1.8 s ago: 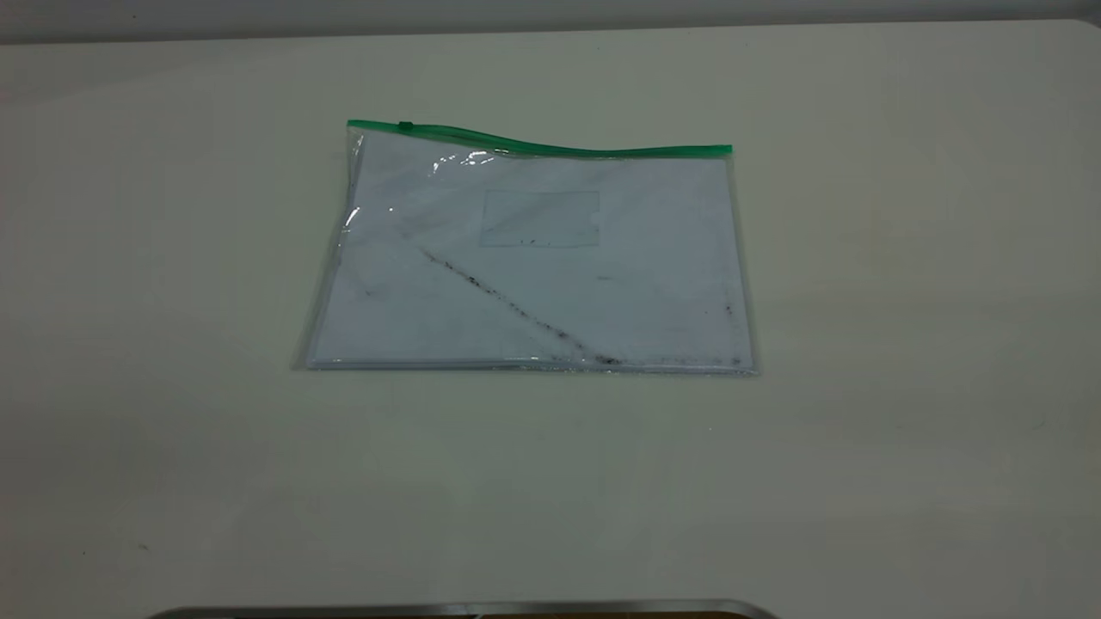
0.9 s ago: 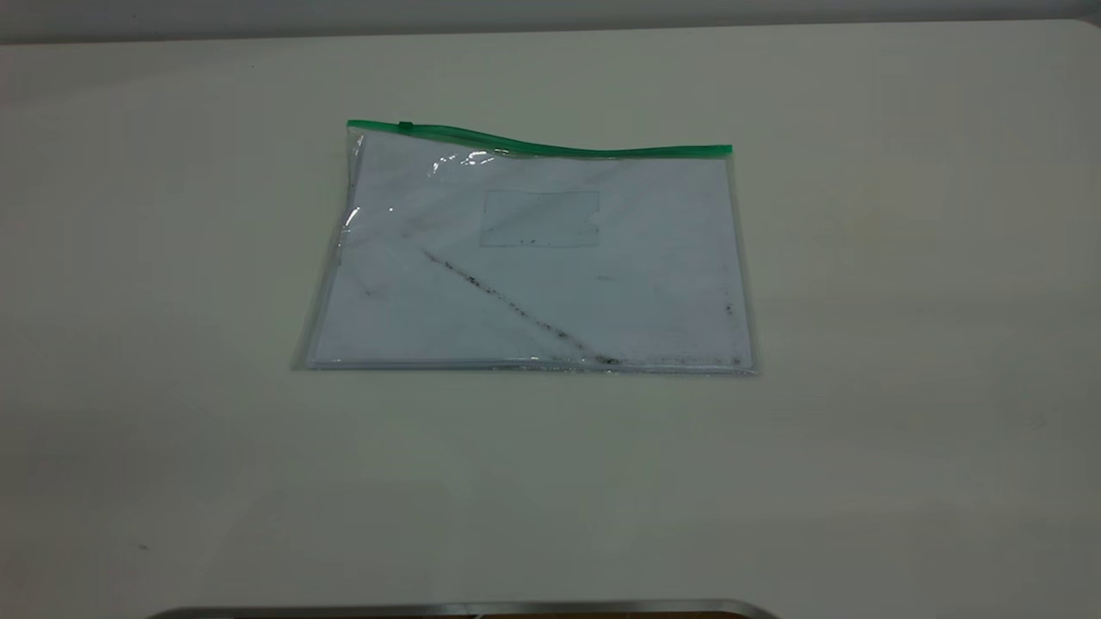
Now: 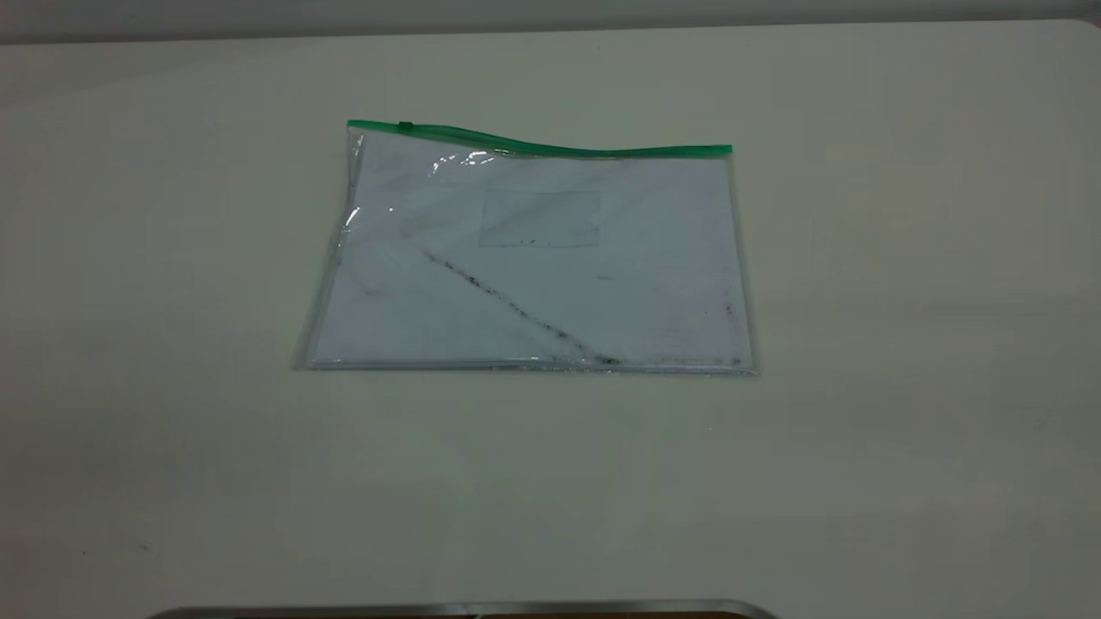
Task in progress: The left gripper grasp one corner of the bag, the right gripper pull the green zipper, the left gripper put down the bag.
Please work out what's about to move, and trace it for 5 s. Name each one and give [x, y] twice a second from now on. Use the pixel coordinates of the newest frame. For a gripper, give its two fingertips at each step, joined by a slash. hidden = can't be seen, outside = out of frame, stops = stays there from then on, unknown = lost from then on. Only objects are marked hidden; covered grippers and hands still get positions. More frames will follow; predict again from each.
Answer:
clear document bag with green zipper: [530, 256] [530, 256] [530, 256] [530, 256] [530, 256] [530, 256] [530, 256] [529, 255] [531, 254] [510, 236] [450, 237]
robot's left gripper: outside outside outside outside [123, 72]/[184, 72] [306, 128]/[342, 124] [357, 166]/[389, 157] [394, 175]/[420, 157] [425, 185]/[443, 179] [433, 137]/[435, 137] [432, 81]/[432, 84]
robot's right gripper: outside outside outside outside [601, 36]/[665, 32] [596, 45]/[660, 42] [596, 43]/[659, 41] [595, 43]/[658, 41] [595, 43]/[658, 41] [578, 42]/[637, 31] [529, 17]/outside

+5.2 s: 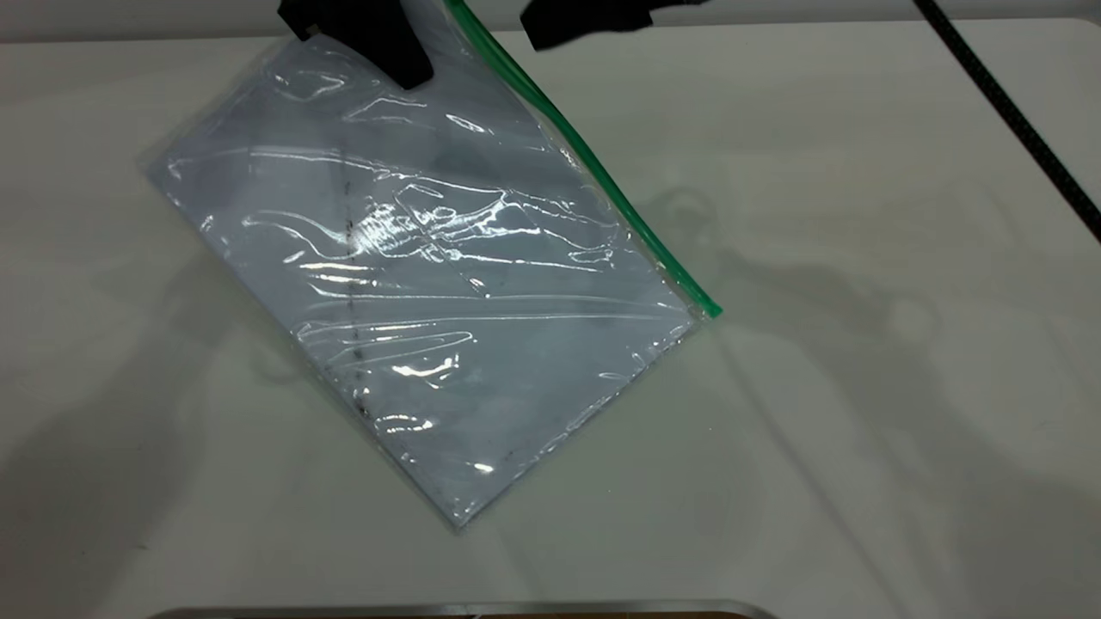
clear document bag with green zipper: [430, 237] [463, 257] [475, 270] [456, 275] [456, 275] [451, 264] [441, 240] [431, 213] [399, 127] [373, 107] [387, 96]
robot's left gripper: [423, 74]/[422, 78] [492, 90]/[490, 95] [482, 97]/[480, 101] [471, 102]/[468, 107] [471, 102]/[469, 107] [471, 102]/[469, 107] [471, 102]/[469, 107] [448, 41]/[446, 46] outside outside outside
robot's right gripper: [528, 27]/[579, 8] [508, 14]/outside [515, 41]/[564, 19] [504, 37]/[550, 15] [490, 63]/[534, 44] [484, 48]/[515, 36] [495, 43]/[498, 42] [507, 31]/[510, 29] [564, 63]/[567, 61] [614, 151]/[617, 149] [658, 153]/[661, 151]

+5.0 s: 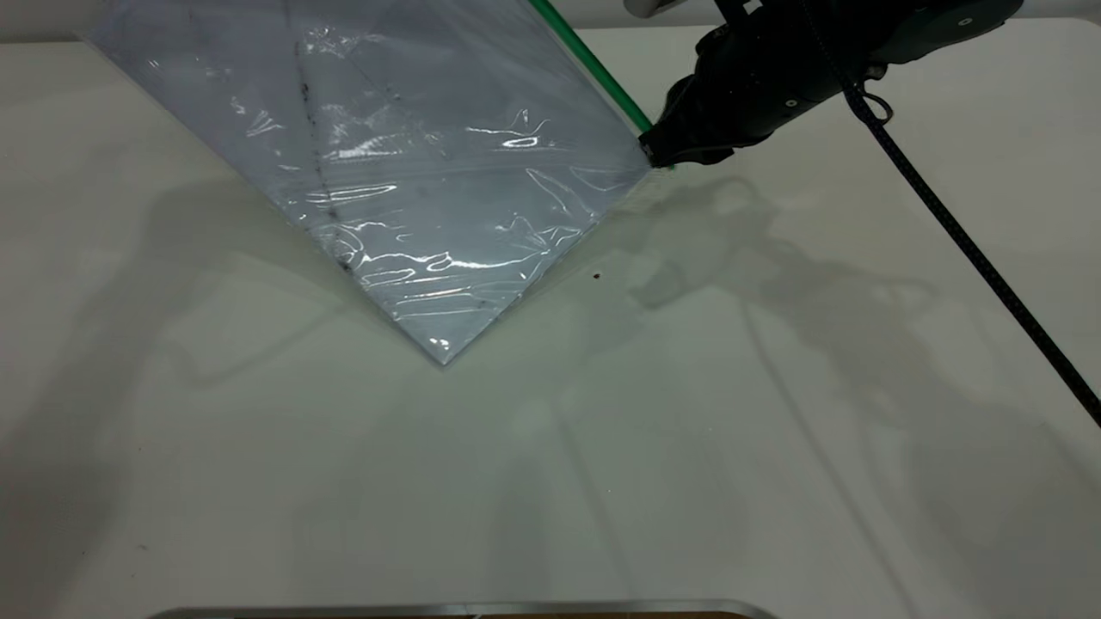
clear document bag with green zipper: [387, 96] [398, 105] [428, 163] [471, 213] [501, 254] [507, 267] stops
robot's left gripper: outside outside outside [430, 75]/[433, 76] [424, 35]/[443, 33] outside outside stops
robot's right gripper: [658, 153]/[661, 151] [662, 141]/[667, 139] [605, 15]/[659, 2] outside outside stops

